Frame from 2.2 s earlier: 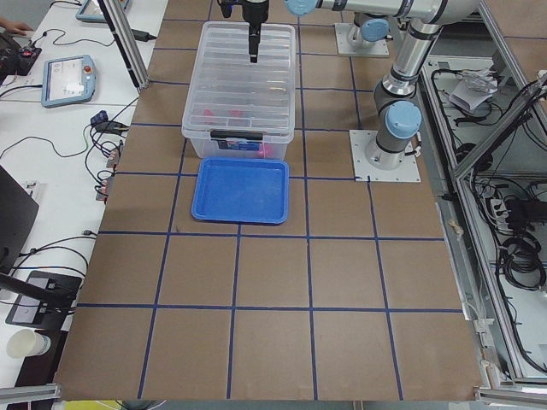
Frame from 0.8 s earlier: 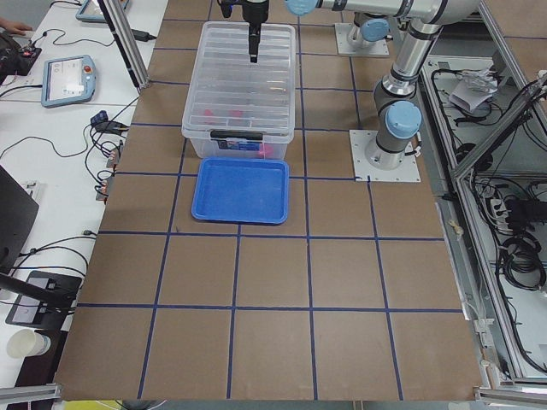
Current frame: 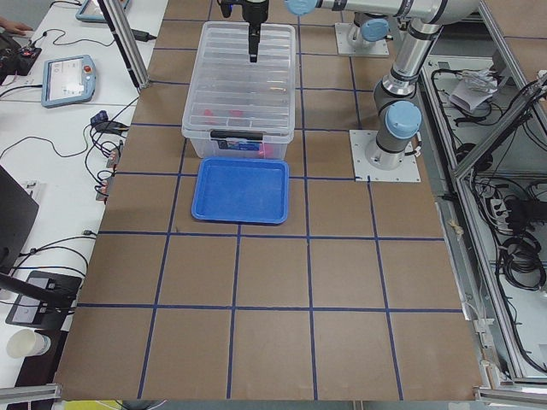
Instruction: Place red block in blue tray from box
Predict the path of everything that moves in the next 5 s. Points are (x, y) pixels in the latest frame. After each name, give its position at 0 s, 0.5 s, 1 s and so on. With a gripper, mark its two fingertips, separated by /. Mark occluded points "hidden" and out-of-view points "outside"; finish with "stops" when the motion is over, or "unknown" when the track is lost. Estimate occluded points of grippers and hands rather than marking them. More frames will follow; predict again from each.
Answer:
clear plastic box lid: (243, 79) (243, 79) (243, 79) (243, 79) (244, 71) (246, 59) (247, 51) (247, 46) (247, 44) stops
robot's left gripper: (253, 63)/(255, 46) (254, 63)/(255, 46) (254, 63)/(255, 46) (254, 63)/(255, 46) (254, 63)/(255, 46) (254, 63)/(255, 46) (254, 63)/(256, 46) (251, 71)/(253, 55) (243, 88)/(248, 72) (238, 111)/(244, 94) (236, 122)/(242, 106)
robot's right gripper: outside (252, 6)/outside (249, 23)/(251, 11) (247, 30)/(248, 19) (247, 26)/(247, 12) (245, 14)/outside (245, 6)/outside (245, 1)/outside outside outside outside

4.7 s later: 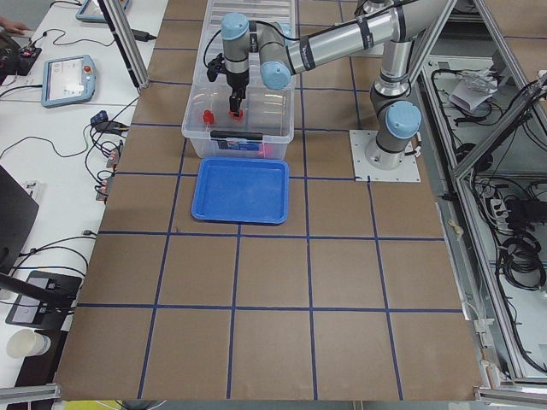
red block: hidden hidden hidden hidden hidden hidden (233, 132) (231, 115) (230, 119) (229, 150) (228, 176)
robot's left gripper: (237, 116)/(243, 100) (237, 124)/(242, 108) (239, 131)/(245, 115) (239, 139)/(244, 123) (239, 144)/(244, 128) (242, 147)/(245, 130) (240, 142)/(242, 135) (237, 122)/(238, 116) (237, 108)/(240, 102) (235, 157)/(238, 150) (236, 186)/(238, 178)

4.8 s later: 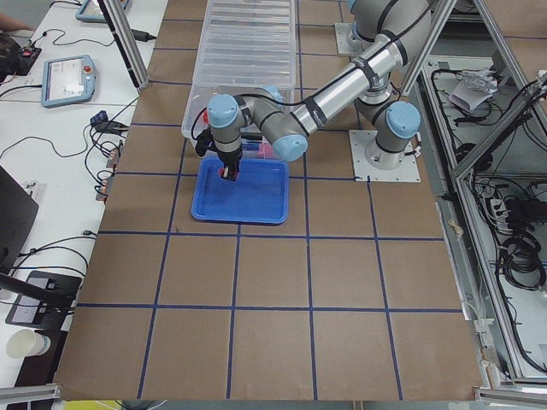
clear plastic box lid: (248, 41) (248, 41) (248, 41) (247, 49) (246, 56) (245, 62) (244, 66) stops
red block: (227, 173) (232, 184) (237, 194) stops
robot's left gripper: (233, 180)/(236, 172) (238, 193)/(241, 185) (236, 193)/(240, 180) (233, 158)/(239, 138) (243, 89)/(245, 71) (252, 64)/(254, 48) stops
robot's right gripper: outside outside outside outside (262, 6)/outside (262, 14)/(260, 3) (261, 20)/(258, 9) (260, 17)/(257, 6) outside outside outside

